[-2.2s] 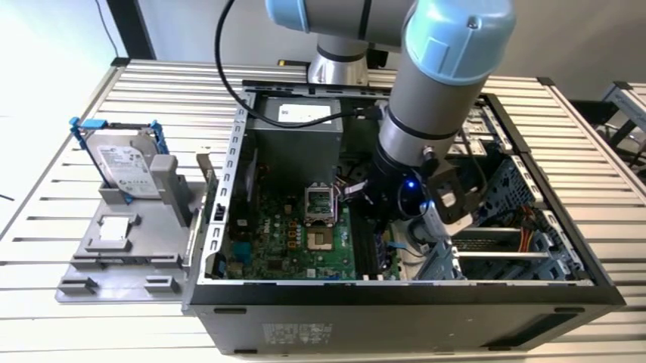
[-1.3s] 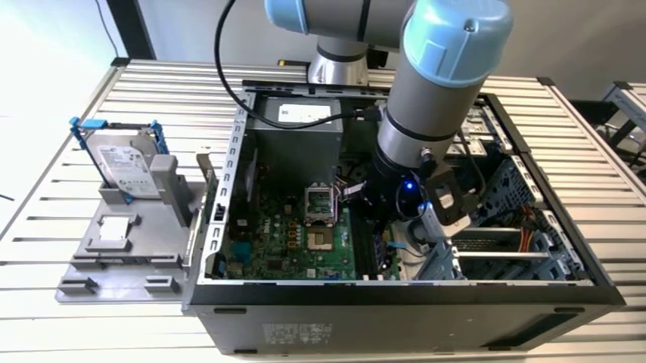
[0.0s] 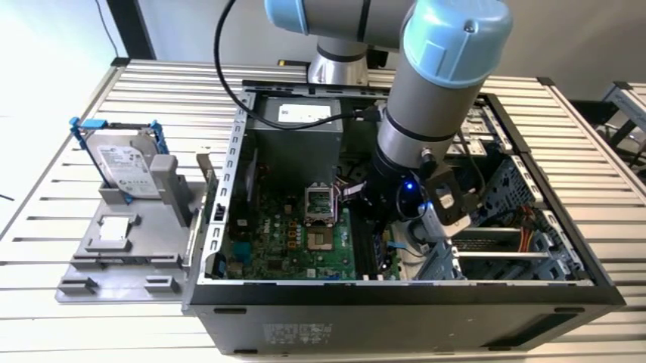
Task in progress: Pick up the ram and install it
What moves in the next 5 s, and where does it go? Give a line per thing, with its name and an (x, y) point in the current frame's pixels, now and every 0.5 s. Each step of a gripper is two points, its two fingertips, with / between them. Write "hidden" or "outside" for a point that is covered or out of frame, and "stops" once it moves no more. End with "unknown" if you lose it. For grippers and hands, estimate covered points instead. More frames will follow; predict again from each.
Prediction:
gripper: (376, 230)/(376, 230) (376, 231)/(376, 231) (375, 233)/(375, 233) (375, 233)/(375, 233) (404, 229)/(349, 228) (408, 221)/(351, 220) (412, 213)/(353, 211) (381, 218)/(381, 218) stops

